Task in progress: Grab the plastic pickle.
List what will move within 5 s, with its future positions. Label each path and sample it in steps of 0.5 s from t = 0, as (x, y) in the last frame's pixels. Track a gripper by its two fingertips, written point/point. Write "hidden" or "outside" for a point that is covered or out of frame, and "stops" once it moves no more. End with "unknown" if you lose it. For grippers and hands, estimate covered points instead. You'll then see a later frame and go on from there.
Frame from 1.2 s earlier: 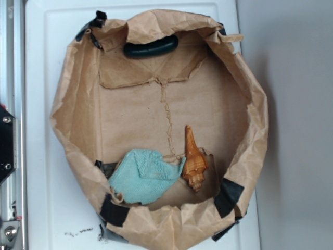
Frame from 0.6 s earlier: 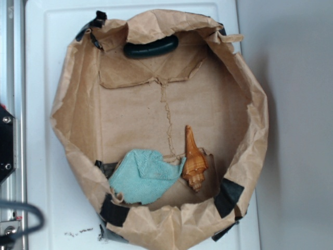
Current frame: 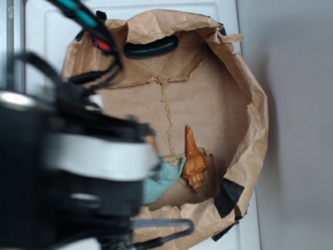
robot's right gripper: (96, 149)/(108, 224) (129, 132)/(148, 194) (129, 132)/(149, 193) (155, 114)/(169, 168) (172, 88)/(187, 138) (173, 74)/(189, 120) (158, 56)/(172, 104) (153, 49)/(164, 97) (163, 69)/(165, 114) (168, 75)/(167, 119) (168, 63)/(169, 108)

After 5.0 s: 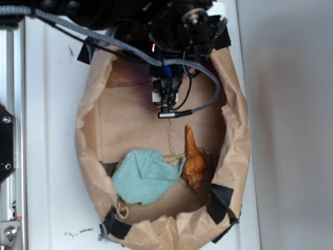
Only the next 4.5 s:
dark green plastic pickle: hidden (151, 47) hidden hidden hidden (145, 55) (146, 64) (143, 70) (137, 73) (133, 76)
robot's right gripper: (168, 63)/(169, 108) (178, 54)/(186, 97) (183, 59)/(190, 101) (169, 66)/(173, 111) (150, 59)/(149, 105) (153, 56)/(155, 100) (160, 68)/(163, 110) (162, 79)/(165, 112) (166, 85)/(168, 113) (155, 77)/(158, 108)

